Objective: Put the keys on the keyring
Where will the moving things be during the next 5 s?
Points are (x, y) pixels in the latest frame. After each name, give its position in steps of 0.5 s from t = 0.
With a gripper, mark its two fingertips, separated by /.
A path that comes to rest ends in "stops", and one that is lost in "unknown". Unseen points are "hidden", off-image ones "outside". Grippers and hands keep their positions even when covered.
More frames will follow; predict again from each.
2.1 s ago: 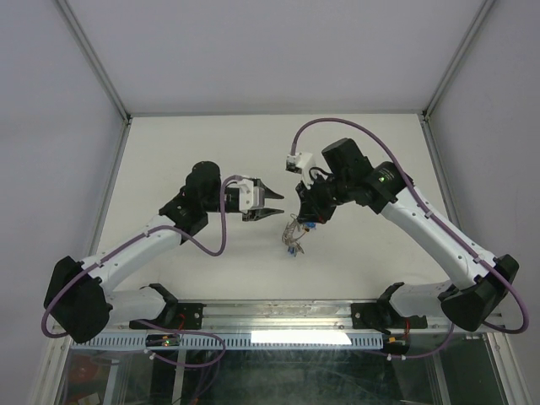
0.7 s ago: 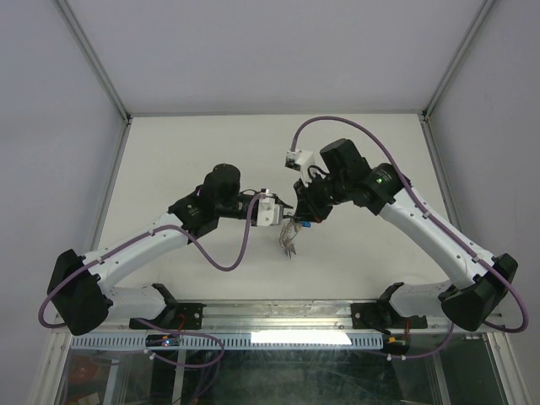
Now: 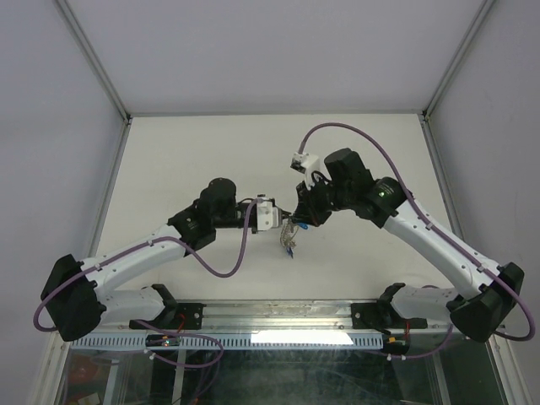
large keyring with tagged keys: (289, 235) (288, 222) (289, 223) (296, 220) (295, 224) (293, 229) (290, 235) (288, 240) (285, 245) stops
robot's left gripper: (291, 214)/(291, 215) (288, 205)/(289, 206) (290, 203)/(290, 204) (288, 195)/(289, 197) (280, 198)/(284, 205) (280, 221)/(282, 229) (285, 221)/(286, 231) (286, 225)/(286, 234) stops
robot's right gripper: (294, 219)/(294, 219) (293, 210)/(293, 210) (299, 209)/(299, 209) (303, 211)/(303, 211) (301, 216)/(301, 216) (293, 227)/(293, 227) (290, 231)/(290, 231) stops

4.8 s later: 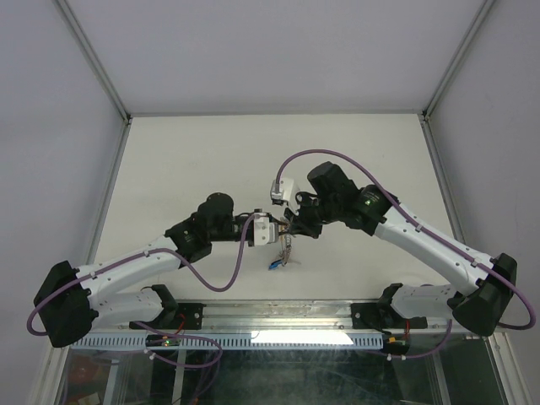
large keyring with tagged keys: (284, 246) (284, 245) (283, 243) (282, 241) (283, 243) (284, 244) (285, 245) (286, 246) (287, 247) (288, 234) (293, 232)
robot's left gripper: (287, 226)/(287, 232) (286, 230)/(286, 231) (285, 228)/(285, 229) (282, 226)/(283, 227) (278, 234)/(279, 236) (285, 236)/(285, 237) (284, 231)/(285, 232) (286, 232)/(286, 233) (288, 234)/(288, 235) (293, 218)/(293, 220) (303, 206)/(303, 207)
robot's right gripper: (290, 231)/(290, 231) (290, 231)/(290, 230) (287, 230)/(292, 221) (290, 225)/(298, 218) (298, 225)/(303, 220) (295, 225)/(296, 222) (292, 227)/(294, 223) (289, 228)/(290, 224) (289, 228)/(290, 226) (307, 201)/(320, 192) (319, 204)/(348, 199)

